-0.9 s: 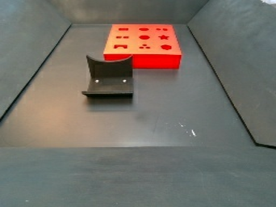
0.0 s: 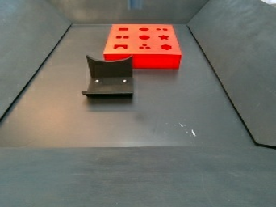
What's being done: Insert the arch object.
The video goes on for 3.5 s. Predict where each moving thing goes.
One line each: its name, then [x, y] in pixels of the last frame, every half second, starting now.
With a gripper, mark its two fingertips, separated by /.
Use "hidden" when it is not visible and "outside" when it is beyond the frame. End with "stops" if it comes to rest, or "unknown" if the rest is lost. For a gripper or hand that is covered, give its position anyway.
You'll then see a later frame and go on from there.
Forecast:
blue arch peg: [135, 1] [125, 8] [115, 15] [112, 22] [116, 26] [119, 28] [120, 30] [119, 33]
robot gripper: outside outside [101, 13]/[119, 14] [103, 17]/[120, 17] [107, 21]/[124, 21] [110, 23]/[127, 24] [111, 26]/[128, 26] [110, 28]/[127, 28]

